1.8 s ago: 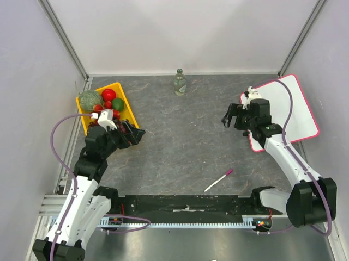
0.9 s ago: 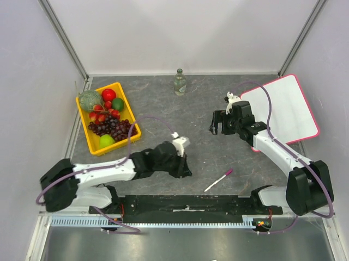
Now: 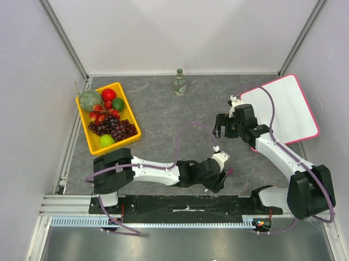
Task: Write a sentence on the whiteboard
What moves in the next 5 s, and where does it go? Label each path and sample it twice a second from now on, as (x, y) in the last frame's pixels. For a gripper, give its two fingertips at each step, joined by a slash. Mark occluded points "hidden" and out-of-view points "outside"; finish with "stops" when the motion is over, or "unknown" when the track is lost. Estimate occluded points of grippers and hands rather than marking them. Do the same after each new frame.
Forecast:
white marker with magenta cap: (219, 181) hidden hidden hidden (176, 133) (177, 135) (179, 138) (179, 140) (178, 140) (178, 140) (180, 137)
robot's left gripper: (214, 179)/(223, 186) (210, 182)/(214, 185) (204, 179)/(204, 179) (179, 142)/(179, 142) (172, 139)/(172, 139) (172, 142)/(172, 142) (174, 145)/(174, 145) (174, 147)/(174, 147) (173, 147)/(173, 147) (174, 147)/(174, 147) (170, 146)/(175, 150)
robot's right gripper: (214, 132)/(231, 131) (216, 133)/(233, 132) (215, 131)/(231, 131) (197, 129)/(210, 125) (178, 125)/(184, 122) (174, 133)/(177, 130) (175, 139)/(176, 138) (176, 141)/(176, 140) (179, 139)/(179, 137) (177, 142)/(176, 141) (175, 141)/(175, 141)

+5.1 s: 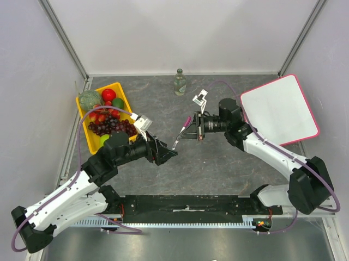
white marker with magenta cap: (181, 135) (219, 112) (242, 111) (249, 114) (249, 115) (248, 115) (247, 116) (247, 116) (247, 116) (247, 117) (245, 118)
pink-framed whiteboard: (278, 113) (278, 113) (278, 113) (278, 113) (278, 113) (278, 113) (278, 113) (275, 114) (265, 116) (242, 122) (216, 131)
robot's left gripper: (167, 144)/(176, 151) (170, 143)/(183, 150) (201, 133)/(211, 141) (232, 133)/(241, 143) (242, 132)/(251, 141) (241, 133)/(251, 139) (243, 131)/(250, 134) (245, 133)/(248, 135) (236, 138)/(239, 139) (216, 147)/(219, 149) (192, 160)/(195, 161)
robot's right gripper: (178, 137)/(178, 137) (216, 112)/(216, 112) (241, 109)/(241, 109) (244, 113)/(244, 113) (244, 114)/(244, 114) (243, 114)/(243, 114) (242, 116)/(242, 116) stops

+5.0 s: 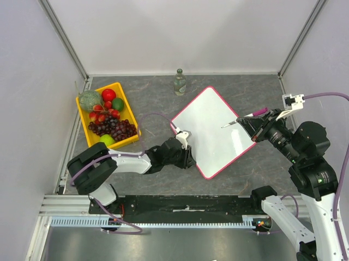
white marker with magenta cap: (244, 118) (243, 118) (244, 119) (243, 119) (237, 120) (234, 120) (233, 121) (232, 125) (231, 130) (230, 132) (227, 142)
pink-framed whiteboard: (213, 132) (211, 133) (215, 130) (216, 129) (216, 129) (216, 129) (216, 130) (204, 142) (197, 146) stops
robot's left gripper: (192, 161)/(195, 162) (201, 168)/(209, 171) (222, 166)/(230, 170) (210, 170)/(219, 174) (181, 169)/(194, 174) (188, 161)/(198, 164) (193, 161)/(195, 161) (183, 174)/(185, 175) (178, 182)/(180, 182) (164, 190)/(179, 191) (170, 196)/(187, 201)
robot's right gripper: (240, 118)/(240, 118) (239, 117)/(239, 117) (240, 118)/(240, 118) (239, 118)/(239, 118) (232, 120)/(232, 120) (231, 120)/(231, 120) (230, 120)/(230, 120) (228, 125)/(228, 125) (227, 131)/(227, 131) (227, 132)/(227, 132) (223, 142)/(223, 142)

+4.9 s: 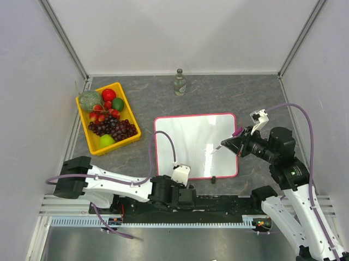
white marker with magenta cap: (227, 141) (228, 149) (225, 149) (222, 144) (219, 139) (202, 137) (190, 133) (189, 128) (189, 126) (185, 125) (181, 122)
robot's left gripper: (170, 196)/(187, 201) (179, 187)/(195, 194) (170, 155)/(185, 160) (156, 134)/(169, 135) (146, 139)/(157, 137) (153, 136)/(161, 137) (159, 135)/(164, 136) (164, 142)/(165, 142) (168, 145)/(168, 146) (166, 148)/(166, 149) (166, 149)/(166, 149)
robot's right gripper: (223, 142)/(223, 142) (225, 150)/(225, 150) (222, 150)/(222, 150) (217, 143)/(217, 143) (216, 140)/(216, 140) (204, 135)/(204, 135) (185, 134)/(185, 134) (186, 129)/(186, 129) (188, 126)/(188, 126) (184, 125)/(184, 125) (179, 123)/(179, 123)

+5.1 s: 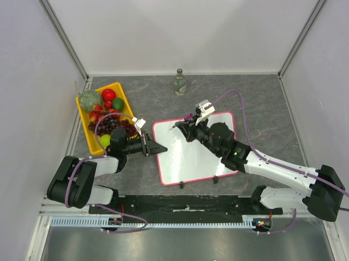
white marker with magenta cap: (181, 122) (178, 117) (179, 116) (179, 116) (176, 118) (179, 120) (180, 122) (177, 124) (184, 116) (188, 115) (187, 118)
robot's right gripper: (179, 122)/(179, 122) (177, 116)/(177, 116) (179, 115)/(179, 115) (178, 115)/(178, 115) (175, 117)/(175, 117) (177, 119)/(177, 119) (179, 121)/(179, 121) (176, 124)/(176, 124) (180, 117)/(180, 117) (187, 115)/(187, 115) (185, 118)/(185, 118)

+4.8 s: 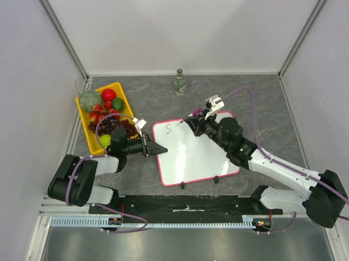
robot's right gripper: (187, 117)/(187, 117) (183, 118)/(183, 118) (181, 118)/(181, 118) (181, 120)/(181, 120) (182, 123)/(182, 123) (182, 120)/(182, 120) (183, 118)/(183, 118) (184, 119)/(184, 119) (184, 122)/(184, 122) (185, 119)/(185, 119) (186, 118)/(186, 118)

